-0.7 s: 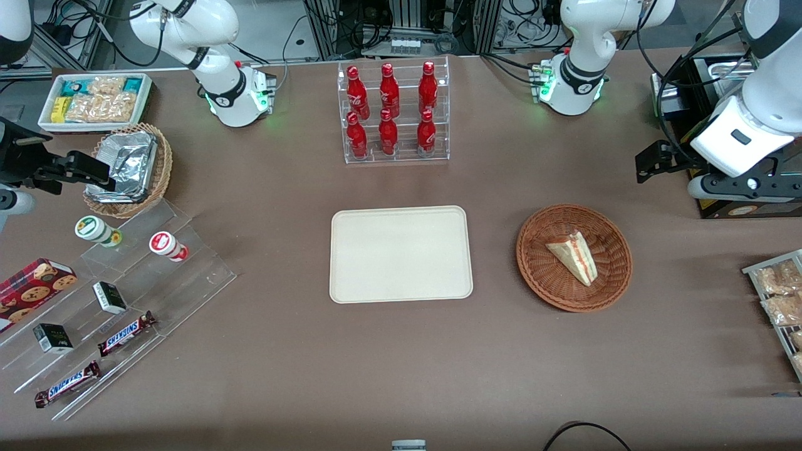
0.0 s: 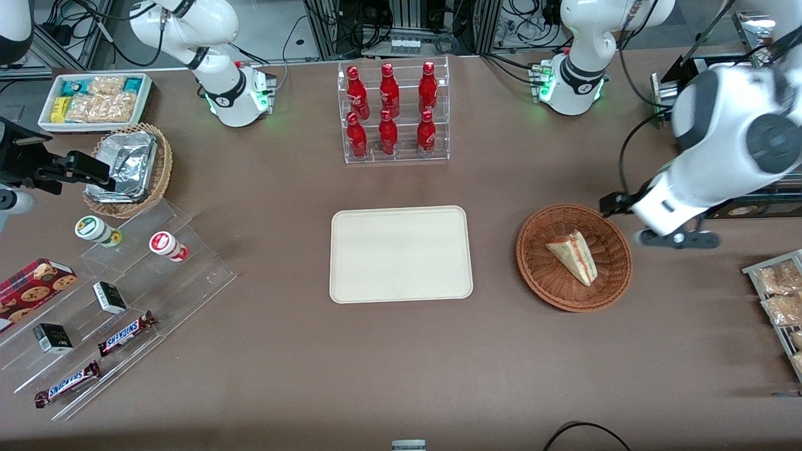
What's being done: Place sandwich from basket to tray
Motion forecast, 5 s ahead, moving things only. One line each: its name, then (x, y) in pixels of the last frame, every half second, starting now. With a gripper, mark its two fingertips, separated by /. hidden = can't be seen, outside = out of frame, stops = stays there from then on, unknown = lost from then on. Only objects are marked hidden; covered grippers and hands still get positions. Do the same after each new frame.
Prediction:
triangular sandwich: (574, 257) (574, 257) (574, 257) (574, 257) (576, 258) (560, 261) (503, 263) (445, 265) (410, 262) (399, 259) (399, 258)
gripper: (607, 213)/(650, 214) (576, 233)/(612, 227) (572, 250)/(596, 228) (565, 256)/(586, 233) (569, 249)/(576, 242) (566, 248)/(571, 244) (495, 253)/(501, 251) (438, 252)/(443, 251) (397, 244)/(402, 243) (395, 244)/(400, 243) (381, 249)/(407, 244)

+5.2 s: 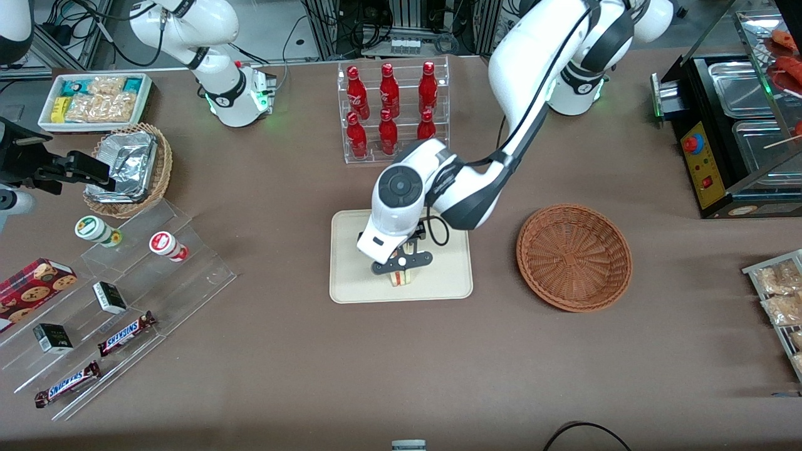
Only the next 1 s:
gripper: (374, 249)/(409, 242) (421, 269)/(461, 264) (510, 270)/(553, 271)

